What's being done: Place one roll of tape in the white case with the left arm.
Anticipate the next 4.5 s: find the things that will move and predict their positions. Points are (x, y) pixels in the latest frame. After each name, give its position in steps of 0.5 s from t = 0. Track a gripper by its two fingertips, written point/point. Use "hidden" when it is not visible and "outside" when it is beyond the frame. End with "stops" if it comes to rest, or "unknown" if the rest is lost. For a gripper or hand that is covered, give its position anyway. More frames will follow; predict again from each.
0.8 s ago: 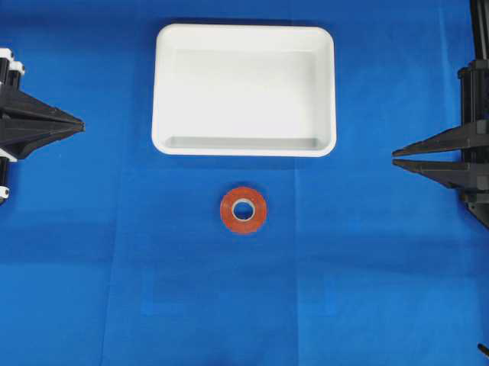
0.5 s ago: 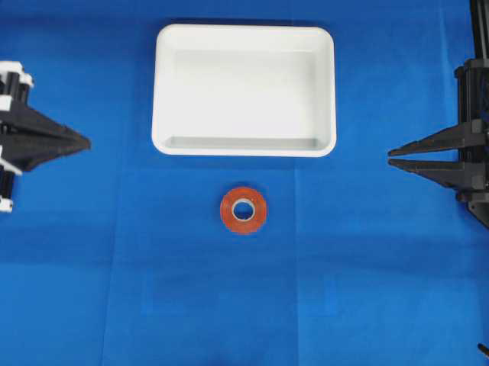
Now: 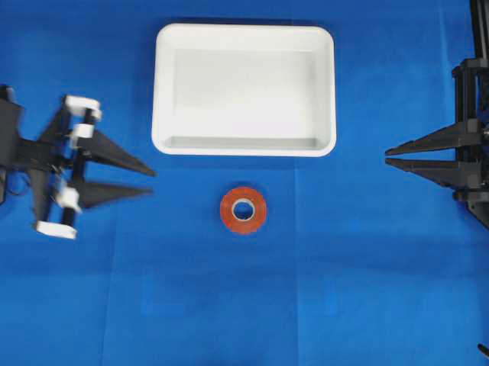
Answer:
orange tape roll: (244, 210) (244, 210) (244, 210) (244, 210) (244, 210) (248, 149) (244, 106) (243, 98) stops
left gripper: (155, 174)/(153, 191) (221, 199)/(212, 247) (236, 195)/(227, 248) (247, 191)/(239, 246) (246, 188)/(240, 233) (250, 127)/(244, 171) (242, 84)/(248, 129) (240, 70)/(250, 118) (238, 70)/(247, 119) (228, 97)/(229, 140)
right gripper: (385, 153)/(385, 161) (379, 152)/(379, 159) (377, 152)/(377, 160) (375, 153)/(375, 160) (372, 154)/(372, 162) (370, 155)/(370, 163) stops

